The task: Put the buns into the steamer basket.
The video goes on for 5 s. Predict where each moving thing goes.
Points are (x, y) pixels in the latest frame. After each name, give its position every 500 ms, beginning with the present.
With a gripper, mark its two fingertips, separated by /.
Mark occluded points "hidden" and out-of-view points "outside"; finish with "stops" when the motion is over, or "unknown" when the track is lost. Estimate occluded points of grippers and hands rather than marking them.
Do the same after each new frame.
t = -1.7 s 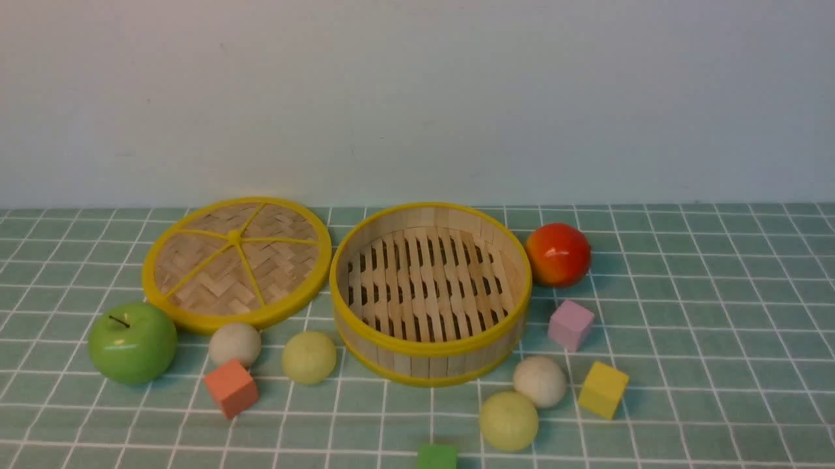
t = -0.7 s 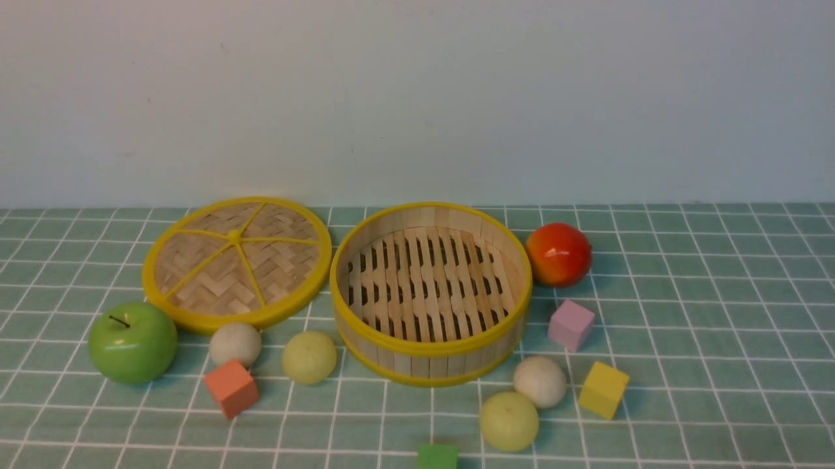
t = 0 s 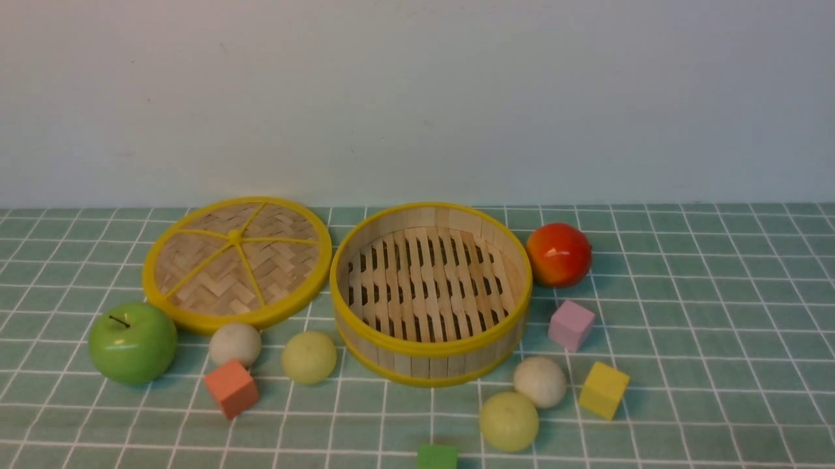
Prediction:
white bun: (235, 347) (235, 347) (235, 347) (235, 347) (235, 347) (235, 347) (234, 347) (233, 349) (261, 301) (343, 240) (401, 260)
robot's left gripper: outside outside outside outside/(15, 311) (188, 322)/(215, 315) (219, 321)/(244, 322) (221, 331)/(246, 330) (224, 340)/(246, 340) (236, 318)/(237, 318) (378, 207)/(378, 207) (395, 255)/(403, 254)

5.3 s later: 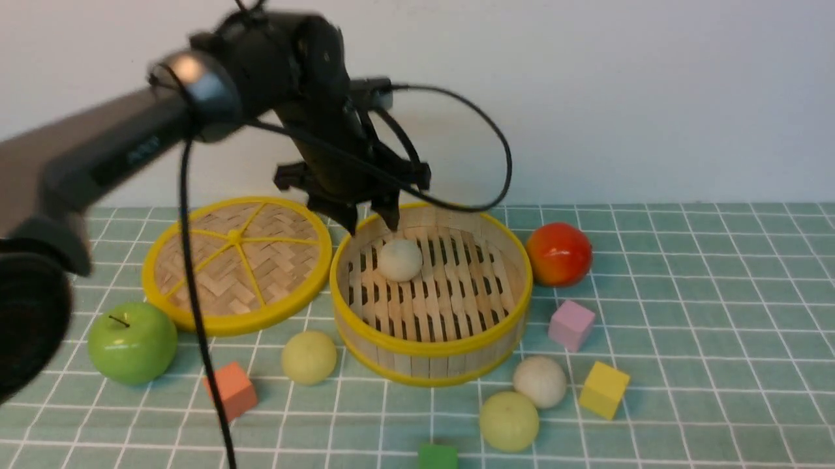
yellow-green bun: (309, 357) (309, 357) (309, 357) (309, 357) (310, 358) (314, 339) (335, 319) (368, 307) (380, 302) stops
robot's left gripper: (358, 220)/(396, 220) (224, 170)/(279, 179) (243, 310)/(284, 317) (299, 332)/(322, 335) (301, 351)/(325, 354) (314, 344)/(315, 345) (332, 232)/(332, 232) (377, 286)/(378, 286) (363, 284)/(396, 286) (274, 140)/(320, 140) (132, 253)/(132, 253)

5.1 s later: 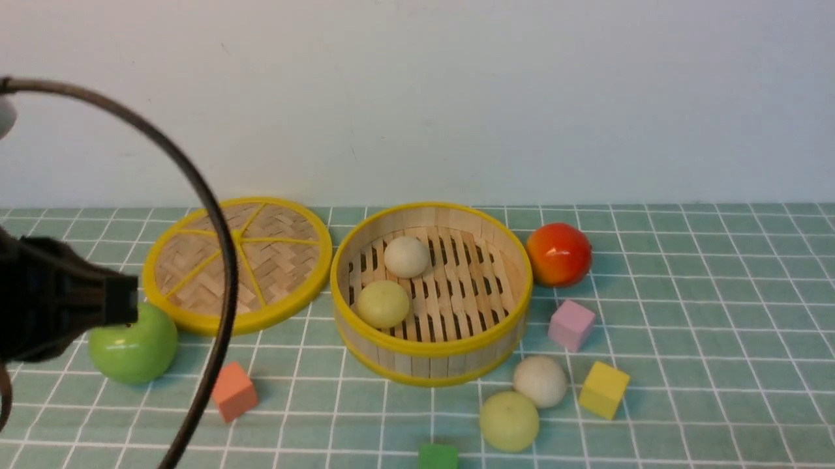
robot's left gripper: (116, 286)/(116, 286) (25, 321)/(25, 321) outside outside outside outside stops
robot's right gripper: outside outside outside outside outside outside outside outside outside outside (788, 385)/(819, 396)

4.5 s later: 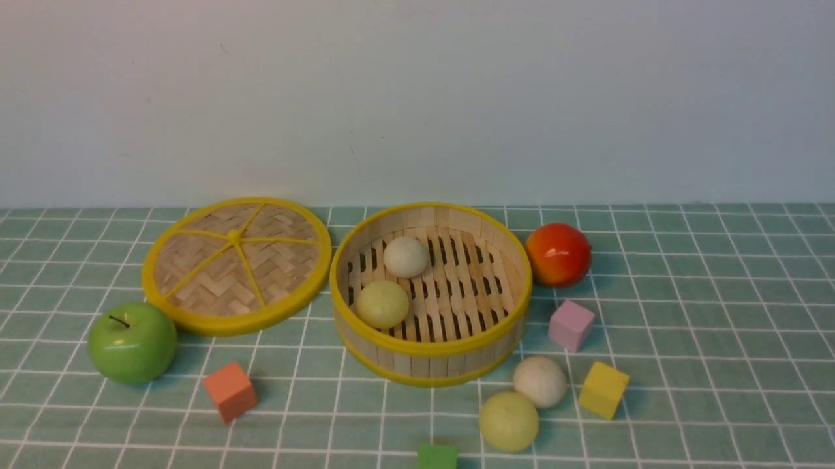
white bun: (540, 382) (540, 382) (540, 382) (540, 382) (540, 382) (540, 382) (540, 384) (520, 311) (476, 232) (468, 256) (468, 256)
robot's right gripper: outside (788, 385)/(819, 396) (604, 334)/(628, 329) (537, 355)/(559, 345) (532, 379)/(554, 371) (530, 373)/(552, 365) (537, 379)/(543, 377) (537, 307)/(539, 306) (472, 231)/(474, 230) (464, 245)/(492, 237) (511, 312)/(544, 302)

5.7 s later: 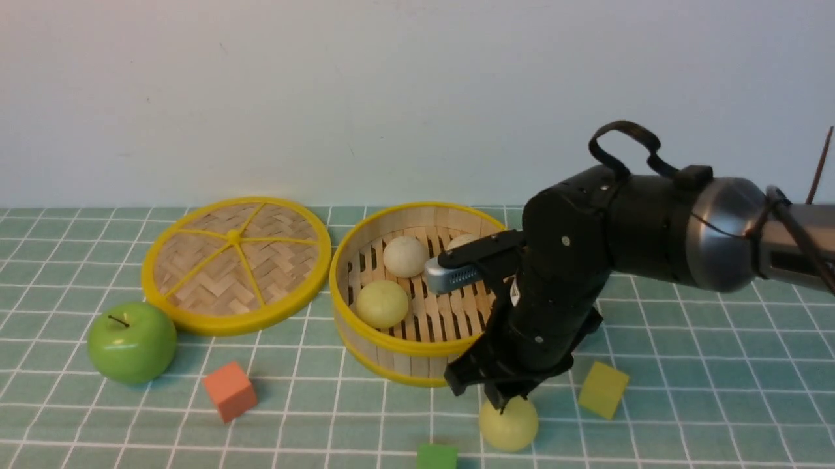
yellow-green bun: (509, 421) (511, 423) (511, 423) (524, 406) (487, 285) (461, 299) (449, 303) stops
robot's right gripper: (488, 400)/(512, 388) (493, 414)/(515, 404) (503, 415)/(515, 409) (518, 398)/(520, 397) (490, 274)/(491, 274) (455, 274)/(456, 274) (443, 295)/(466, 288) (506, 231)/(534, 223) (700, 292)/(700, 292) (793, 412)/(794, 411) outside

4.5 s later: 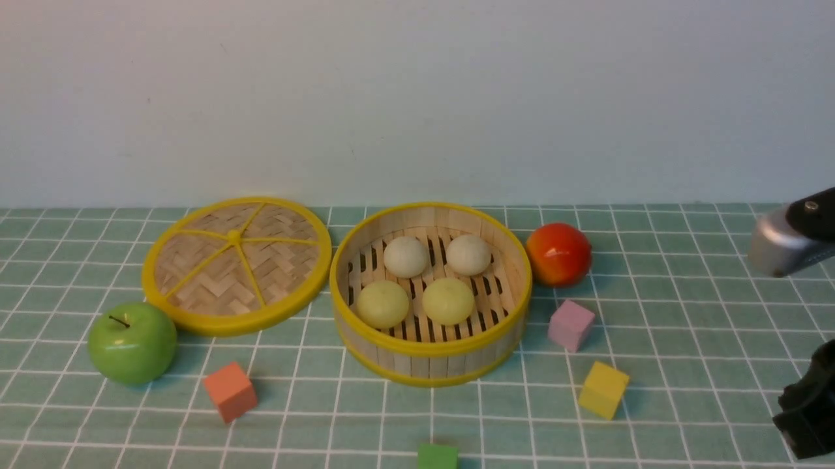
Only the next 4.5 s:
robot's right gripper: (793, 412)/(794, 411) outside outside outside outside outside outside stops

